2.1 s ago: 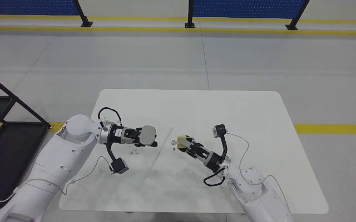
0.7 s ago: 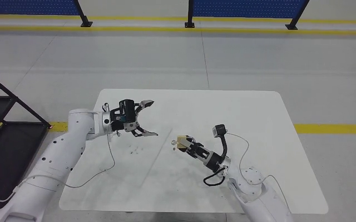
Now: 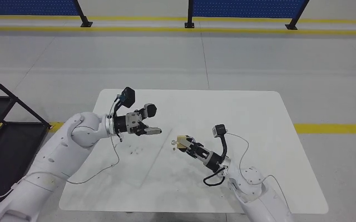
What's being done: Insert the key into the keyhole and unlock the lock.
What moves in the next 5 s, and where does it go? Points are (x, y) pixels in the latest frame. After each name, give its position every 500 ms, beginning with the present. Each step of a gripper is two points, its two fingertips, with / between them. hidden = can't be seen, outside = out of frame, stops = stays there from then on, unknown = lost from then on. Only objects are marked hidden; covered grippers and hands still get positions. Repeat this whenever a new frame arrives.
robot's left gripper: (156, 109)/(160, 134) (158, 127)/(161, 142) (163, 133)/(163, 144) (168, 136)/(163, 141) (175, 138)/(172, 142) (178, 139)/(177, 140) (175, 140)/(174, 141) (176, 142)/(176, 142) stops

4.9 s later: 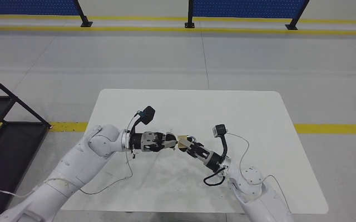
brass padlock: (186, 142) (186, 142) (186, 142) (186, 142) (186, 141) (186, 141) (186, 141) (186, 141) (181, 149) (182, 152) (184, 152)
silver key: (177, 142) (177, 143) (176, 143) (176, 144) (176, 144) (176, 144) (176, 144) (176, 144) (174, 152) (176, 156) (178, 156)
robot's left gripper: (177, 143)/(177, 143) (178, 145)/(178, 145) (178, 144)/(178, 145) (178, 144)/(178, 145) (177, 145)/(177, 146) (177, 146)/(177, 147) (169, 130)/(170, 154) (146, 116)/(152, 153) stops
robot's right gripper: (179, 140)/(179, 140) (179, 140)/(179, 140) (179, 140)/(179, 140) (179, 140)/(179, 140) (179, 140)/(179, 140) (179, 140)/(179, 140) (179, 140)/(179, 140) (179, 140)/(179, 140) (174, 150)/(174, 150) (177, 153)/(177, 153) (179, 153)/(181, 154)

